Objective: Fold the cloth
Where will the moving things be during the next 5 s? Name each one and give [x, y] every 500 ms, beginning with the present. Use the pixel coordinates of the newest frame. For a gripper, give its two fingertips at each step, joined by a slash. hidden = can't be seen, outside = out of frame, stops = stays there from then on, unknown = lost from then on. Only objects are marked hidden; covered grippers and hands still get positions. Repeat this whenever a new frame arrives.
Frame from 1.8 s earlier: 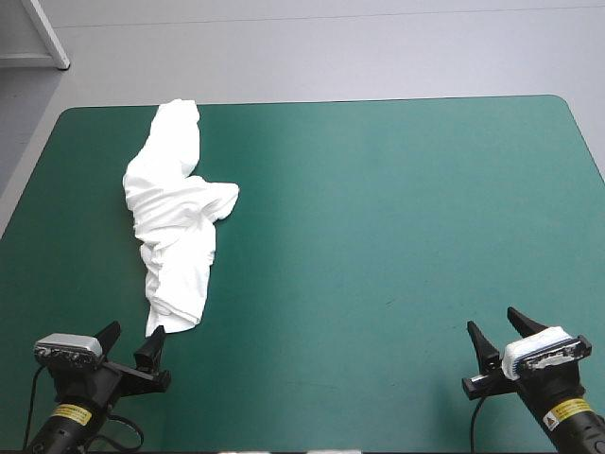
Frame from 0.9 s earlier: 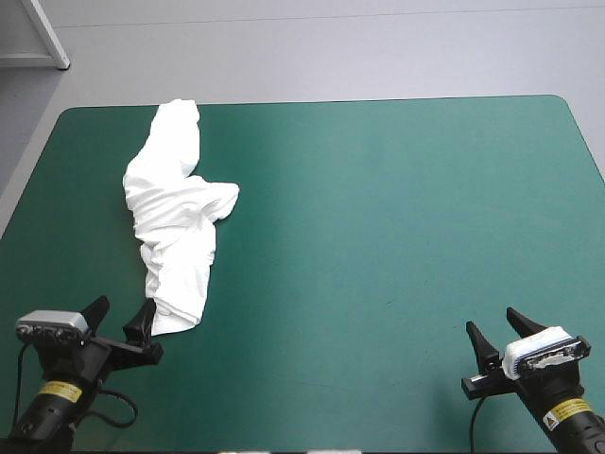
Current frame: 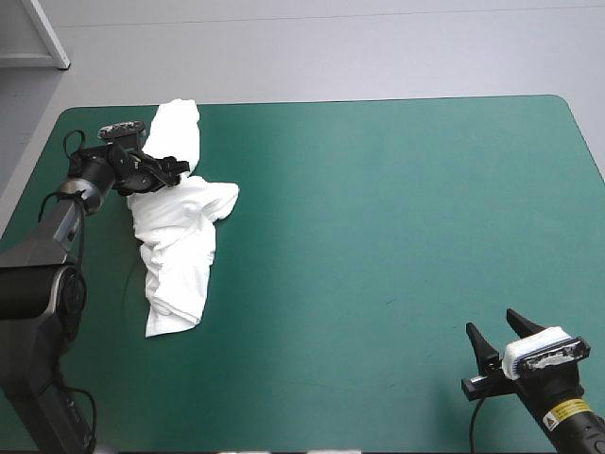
white T-shirt: [177, 216] [187, 214] [235, 219] [333, 244] [361, 266] stops
left gripper: [140, 175]/[168, 183] [178, 172]/[193, 176] [258, 192]/[260, 195] [384, 252]/[379, 259] [428, 265]/[415, 289] [400, 210]/[378, 238] [269, 226]/[252, 257] [226, 235]/[214, 266] [235, 236]/[222, 265] [233, 251]/[225, 268] [227, 268]/[224, 272]
right gripper: [468, 323]/[509, 309] [469, 323]/[509, 309] [482, 319]/[523, 307] [511, 319]/[557, 313] [523, 335]/[570, 332] [532, 332]/[579, 330] [515, 329]/[561, 326] [503, 316]/[549, 317] [488, 276]/[532, 280] [467, 217]/[496, 231] [445, 164]/[456, 188]

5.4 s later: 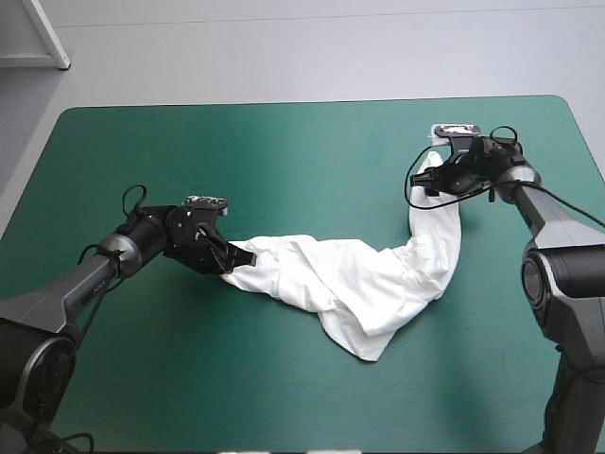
white T-shirt: [361, 269] [359, 266] [337, 207] [353, 219] [369, 231] [376, 239] [373, 242] stops
left gripper: [226, 269]/[223, 272] [218, 259]/[215, 263] [159, 138]/[159, 144] [170, 133]/[170, 139] [181, 129]/[181, 134] [209, 129]/[210, 133] [238, 136]/[244, 145] [219, 124]/[233, 144] [199, 138]/[208, 163] [216, 177]/[227, 199] [228, 195]/[233, 203]
right gripper: [423, 176]/[434, 195] [436, 177]/[439, 182] [482, 73]/[486, 76] [493, 64]/[497, 68] [504, 56]/[508, 60] [485, 72]/[490, 76] [439, 110]/[445, 122] [436, 116]/[445, 143] [449, 166]/[460, 195] [470, 277]/[481, 312] [441, 320]/[452, 355]

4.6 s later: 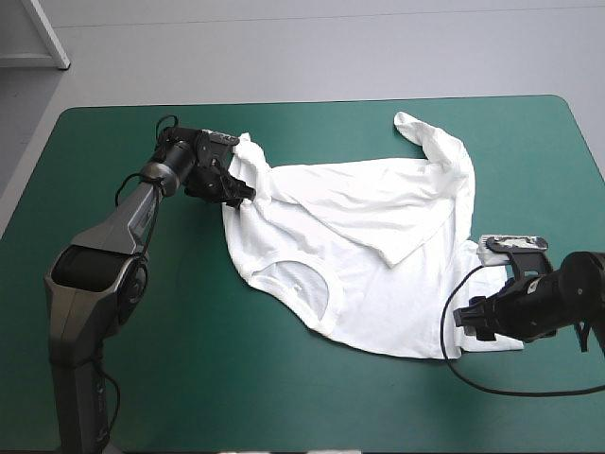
white T-shirt: [373, 244] [373, 244] [373, 244] [375, 240] [327, 176] [320, 169] [313, 182] [309, 212] [319, 217] [328, 223] [329, 223]
left gripper: [220, 185]/[233, 206] [230, 197]/[233, 202] [231, 199]/[233, 201] [230, 203]/[232, 206] [193, 106]/[194, 110] outside outside [137, 43]/[144, 48] [177, 71]/[192, 76] [217, 99]/[241, 104] [199, 84]/[218, 102]
right gripper: [475, 302]/[486, 339] [432, 325]/[443, 359] [423, 340]/[429, 359] [440, 345]/[443, 350] [465, 197]/[467, 202] outside outside [468, 41]/[476, 47] [445, 73]/[464, 77] [421, 104]/[452, 108] [437, 113]/[455, 135]

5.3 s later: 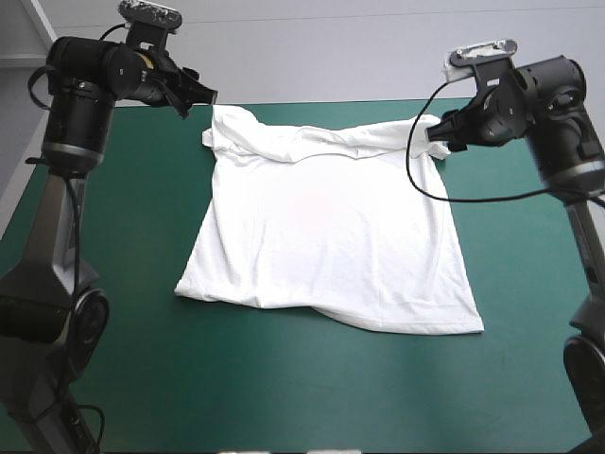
white T-shirt: [329, 223] [329, 223] [329, 223] [329, 223] [329, 223] [327, 213] [312, 158] [298, 134] [301, 173] [294, 174] [303, 93]
left gripper: [187, 76]/[204, 100] [165, 200]/[173, 227] [180, 266]/[184, 293] [197, 284]/[200, 296] [199, 288]/[200, 293] [193, 262]/[193, 267] [144, 119]/[145, 124] [51, 16]/[52, 23] outside outside outside
right gripper: [447, 117]/[458, 149] [476, 232]/[488, 269] [485, 308]/[497, 345] [470, 304]/[481, 340] [454, 299]/[462, 323] [451, 285]/[454, 290] [488, 139]/[491, 144] [570, 9]/[573, 17] outside outside outside

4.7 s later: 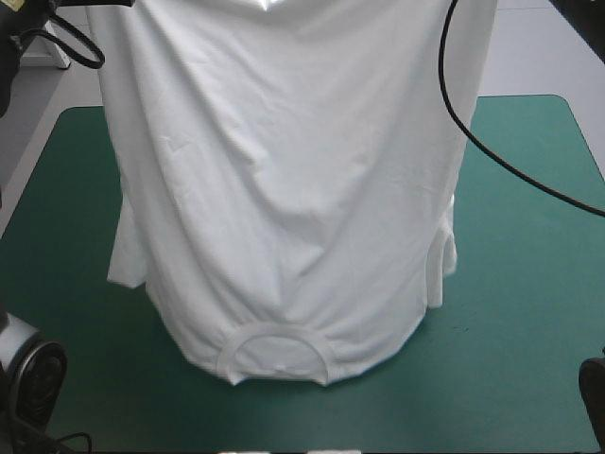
white T-shirt: [288, 166] [311, 55] [314, 147] [320, 199] [320, 242] [321, 278] stops
left gripper: outside outside [216, 153]/[217, 158] [182, 259]/[183, 264] [166, 341]/[167, 346] [155, 404]/[154, 414] [165, 358]/[159, 390] [181, 259]/[176, 289] [187, 247]/[185, 266] [193, 235]/[195, 242] [192, 238]/[194, 243]
right gripper: outside outside [420, 175]/[423, 180] [467, 285]/[470, 290] [474, 349]/[477, 354] [477, 395]/[482, 406] [461, 360]/[476, 398] [456, 341]/[470, 378] [444, 290]/[455, 324] [432, 240]/[441, 270] [420, 208]/[427, 234]

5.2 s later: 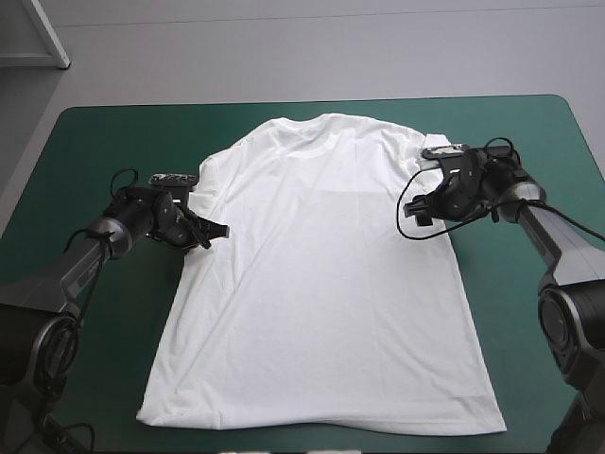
white T-shirt: [321, 281] [321, 281] [321, 253] [312, 151] [304, 118] [304, 85] [303, 114] [316, 202] [312, 264] [311, 273] [310, 278]
left gripper: [190, 242]/[192, 247] [189, 240]/[191, 245] [179, 176]/[181, 179] [120, 60]/[122, 65] [105, 26]/[106, 31] [114, 15]/[116, 20] [143, 97]/[144, 102] [154, 237]/[155, 241] [139, 318]/[140, 327] [146, 279]/[144, 305] [150, 257]/[146, 292]
right gripper: [418, 201]/[424, 225] [427, 220]/[430, 225] [441, 166]/[443, 170] [474, 64]/[476, 69] [484, 25]/[487, 30] [454, 5]/[458, 9] [457, 101]/[460, 106] [460, 244]/[463, 249] [470, 305]/[474, 314] [464, 281]/[471, 305] [460, 267]/[470, 300]

